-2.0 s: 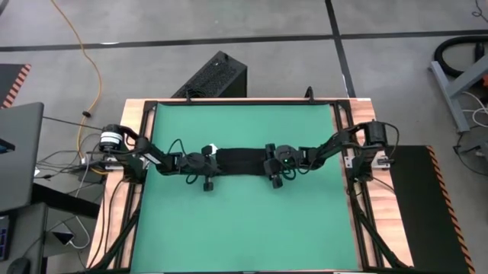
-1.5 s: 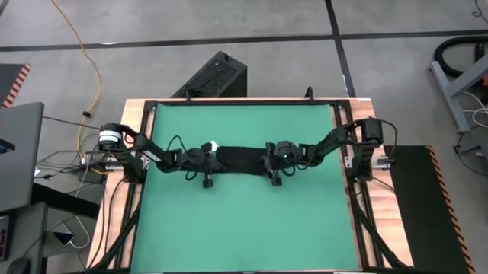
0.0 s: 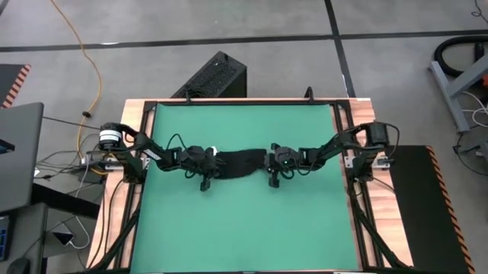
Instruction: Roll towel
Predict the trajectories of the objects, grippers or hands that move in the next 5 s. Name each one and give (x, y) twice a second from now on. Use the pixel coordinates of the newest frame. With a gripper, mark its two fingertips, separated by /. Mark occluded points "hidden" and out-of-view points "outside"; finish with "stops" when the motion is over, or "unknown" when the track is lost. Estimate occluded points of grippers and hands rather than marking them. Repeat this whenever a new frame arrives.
black towel with white tag: (242, 164) (246, 166) (249, 168) (251, 168) (253, 171) (255, 171) (256, 170) (258, 169) (258, 167) (257, 165) (254, 164)
robot's left gripper: (220, 178)/(220, 178) (224, 180)/(224, 180) (232, 173)/(232, 173) (234, 169)/(234, 169) (231, 182)/(231, 182) (230, 187)/(230, 187) (235, 176)/(235, 176) (242, 169)/(242, 169) (240, 171)/(240, 171) (238, 178)/(238, 178) (237, 179)/(237, 179)
robot's right gripper: (262, 173)/(262, 172) (269, 177)/(269, 176) (271, 180)/(271, 179) (272, 183)/(272, 182) (271, 177)/(271, 176) (275, 172)/(276, 172) (277, 171)/(277, 170) (277, 172)/(277, 171) (277, 171)/(277, 170) (279, 163)/(279, 163) (278, 160)/(279, 160)

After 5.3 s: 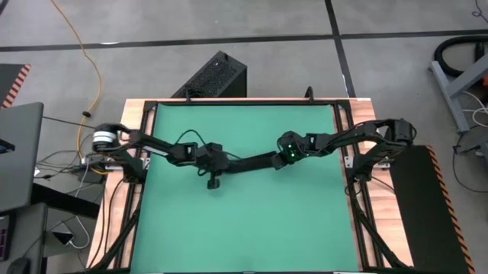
black towel with white tag: (252, 163) (249, 163) (246, 164) (243, 165) (240, 165) stops
robot's left gripper: (230, 172)/(230, 172) (225, 157)/(225, 157) (230, 162)/(230, 162) (232, 169)/(232, 169) (225, 166)/(225, 166) (229, 170)/(229, 170) (227, 169)/(227, 169) stops
robot's right gripper: (275, 162)/(276, 162) (270, 163)/(271, 162) (263, 164)/(263, 163) (261, 165)/(262, 165) (259, 164)/(259, 164) (259, 164)/(260, 164) (259, 164)/(260, 164) (260, 165)/(260, 164) (258, 160)/(260, 157) (254, 160)/(257, 153) (253, 168)/(254, 165)

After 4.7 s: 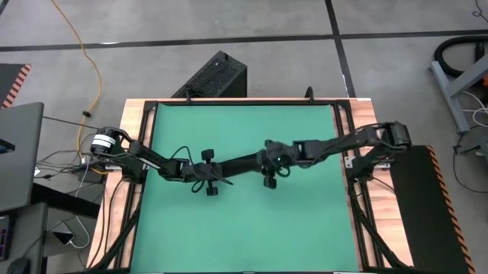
robot's left gripper: (226, 171)/(226, 171) (226, 172)/(226, 172) (228, 172)/(228, 172) (222, 166)/(222, 166) (222, 165)/(222, 165) (221, 162)/(221, 162) (224, 161)/(224, 161) (224, 159)/(224, 159) (220, 147)/(220, 147) (185, 127)/(185, 127) (181, 135)/(181, 135)
robot's right gripper: (252, 168)/(253, 162) (254, 163)/(254, 160) (256, 165)/(257, 162) (255, 165)/(255, 163) (254, 165)/(254, 163) (246, 158)/(247, 155) (249, 160)/(249, 157) (249, 160)/(250, 158) (250, 147)/(251, 144) (302, 128)/(302, 125) (322, 134)/(323, 130)

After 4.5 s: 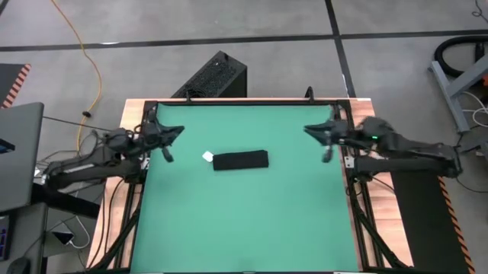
robot's left gripper: (185, 127)/(185, 127) (181, 135)/(181, 135) (188, 138)/(188, 138) stops
robot's right gripper: (302, 128)/(302, 125) (322, 134)/(323, 130) (310, 138)/(311, 136) stops

